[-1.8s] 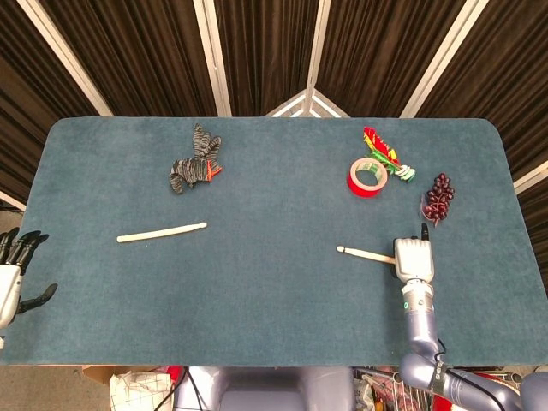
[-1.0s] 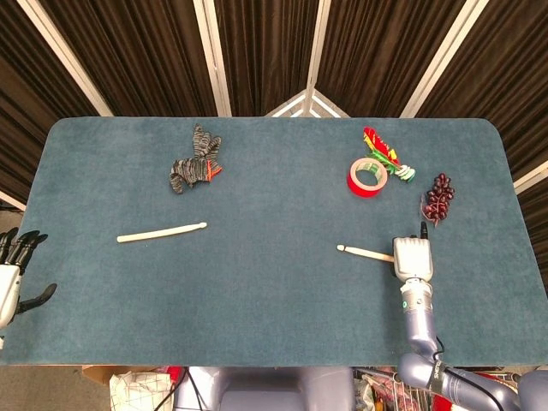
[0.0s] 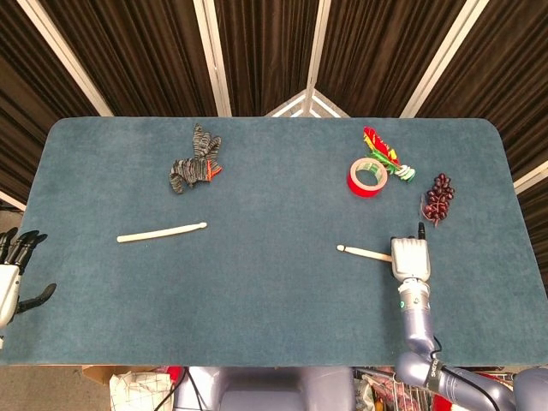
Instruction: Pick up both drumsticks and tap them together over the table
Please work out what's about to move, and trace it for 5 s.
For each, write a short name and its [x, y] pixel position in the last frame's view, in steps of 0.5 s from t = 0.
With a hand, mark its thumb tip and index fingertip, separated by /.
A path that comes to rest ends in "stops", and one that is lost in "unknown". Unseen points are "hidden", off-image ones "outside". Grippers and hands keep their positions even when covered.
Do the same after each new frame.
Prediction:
wooden drumstick: [382, 257] [382, 256] [382, 255] [378, 253] [371, 251] [366, 248] [368, 243] [372, 240] [377, 238] [380, 237] [382, 238]
left robot hand: [55, 285]/[46, 235] [56, 285]/[47, 235] [54, 284]/[45, 235] [55, 284]/[46, 235] [55, 284]/[46, 235] [55, 284]/[47, 236] [57, 285]/[49, 237] [59, 283]/[50, 235] [63, 275]/[52, 229] [77, 256]/[72, 222] [98, 247]/[97, 219]
right robot hand: [393, 265]/[393, 252] [393, 265]/[395, 252] [391, 264]/[393, 253] [388, 261]/[389, 251] [381, 260]/[381, 249] [375, 257]/[376, 247] [377, 253]/[379, 243] [383, 251]/[385, 241] [388, 249]/[390, 240] [390, 249]/[393, 239] [393, 249]/[395, 239]

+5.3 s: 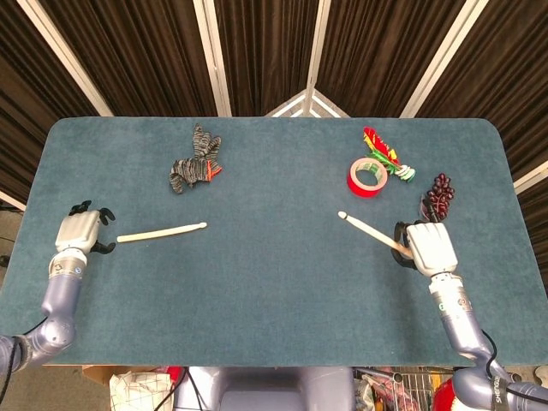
wooden drumstick: [383, 238] [384, 238] [387, 237] [393, 236] [394, 237] [395, 239] [395, 240] [396, 240] [396, 239] [397, 237] [398, 234]
left robot hand: [114, 245]/[114, 219] [128, 243]/[129, 224] [140, 242]/[141, 228] [148, 244]/[150, 231] [150, 245]/[152, 233] [152, 245]/[153, 234] [154, 246]/[156, 235] [152, 245]/[154, 234] [149, 242]/[150, 233] [148, 239]/[149, 229] [150, 229]/[152, 220]
right robot hand: [394, 249]/[396, 240] [395, 249]/[398, 240] [398, 248]/[401, 239] [403, 248]/[406, 238] [404, 249]/[408, 239] [404, 250]/[408, 240] [405, 251]/[408, 241] [405, 251]/[409, 241] [406, 251]/[409, 241] [406, 249]/[410, 239] [407, 246]/[410, 236]

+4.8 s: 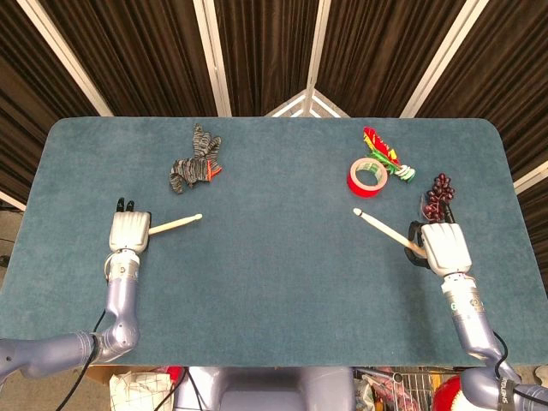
wooden drumstick: [158, 229] [164, 212] [187, 208] [200, 213] [219, 220] [231, 216] [245, 219] [250, 218] [249, 218] [226, 212] [172, 219]
wooden drumstick: [397, 236] [398, 231] [384, 218] [348, 221] [318, 217] [301, 219] [296, 223] [297, 225] [300, 223] [323, 222] [348, 239]
left robot hand: [147, 235]/[149, 226] [154, 220]/[156, 212] [177, 215]/[178, 206] [194, 219]/[196, 210] [216, 225]/[217, 216] [229, 222]/[229, 213] [245, 224]/[246, 214] [250, 223]/[250, 214] [248, 223]/[249, 213] [221, 217]/[223, 208] [162, 223]/[164, 213]
right robot hand: [407, 248]/[410, 238] [408, 243]/[411, 233] [393, 230]/[397, 220] [357, 235]/[361, 224] [326, 230]/[330, 220] [311, 233]/[316, 223] [306, 236]/[310, 226] [306, 238]/[310, 228] [307, 236]/[312, 225] [330, 234]/[335, 224] [358, 251]/[360, 240]

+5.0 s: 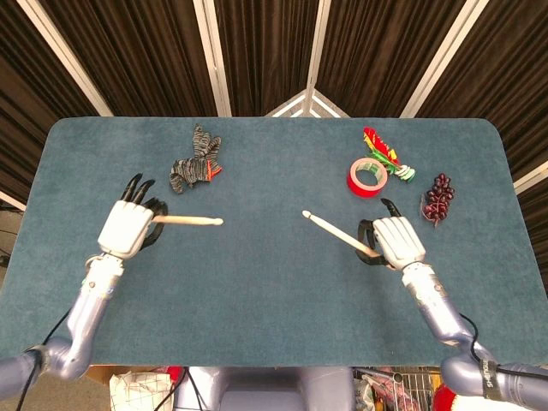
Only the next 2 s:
wooden drumstick: [172, 219] [146, 231] [152, 236] [162, 236] [164, 235]
wooden drumstick: [348, 239] [370, 249] [383, 255] [383, 266] [383, 266]
left robot hand: [162, 223]/[164, 213] [137, 235]/[140, 226] [142, 241]/[145, 231] [137, 240]/[148, 219] [133, 239]/[143, 216]
right robot hand: [358, 251]/[360, 240] [379, 259]/[382, 249] [395, 264]/[396, 253] [398, 275]/[393, 234] [398, 274]/[394, 229]

